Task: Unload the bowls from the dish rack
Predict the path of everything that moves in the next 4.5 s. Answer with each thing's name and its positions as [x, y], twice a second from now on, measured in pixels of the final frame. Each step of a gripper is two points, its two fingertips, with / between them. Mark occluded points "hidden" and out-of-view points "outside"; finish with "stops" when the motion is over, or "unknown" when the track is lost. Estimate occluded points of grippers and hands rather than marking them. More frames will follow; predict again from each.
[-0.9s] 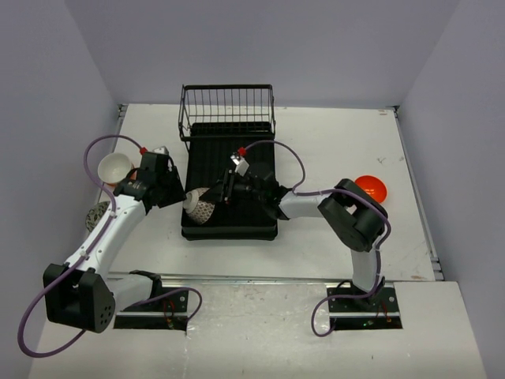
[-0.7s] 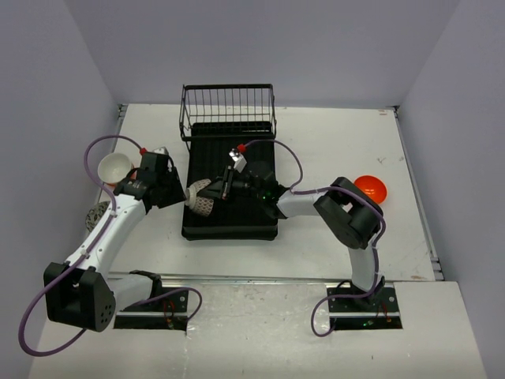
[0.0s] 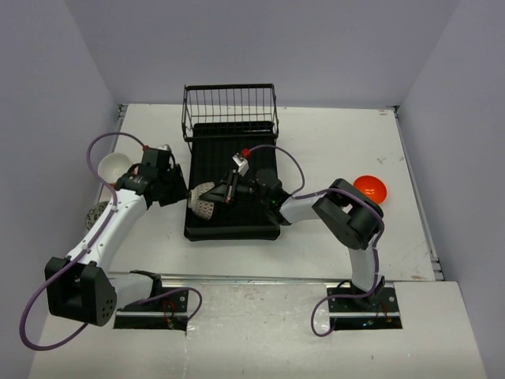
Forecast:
patterned bowl: [202, 201] [209, 205] [226, 208] [271, 201] [333, 182] [368, 180] [375, 184] [371, 186] stops
robot's left gripper: [178, 199]/[189, 195] [179, 182]/[193, 178] [177, 182]/[192, 177] [172, 182]/[189, 177] [168, 178]/[185, 174] [165, 179]/[182, 175] [163, 180]/[182, 176] [156, 181]/[179, 175] [151, 183]/[174, 176] [147, 189]/[173, 181]
robot's right gripper: [200, 198]/[200, 199] [209, 205]/[210, 205] [215, 206]/[215, 207] [263, 199]/[263, 199] [323, 171]/[324, 171] [360, 175]/[361, 175] [358, 183]/[359, 183] [355, 183]/[358, 184] [351, 180]/[360, 182] [312, 167]/[338, 172]

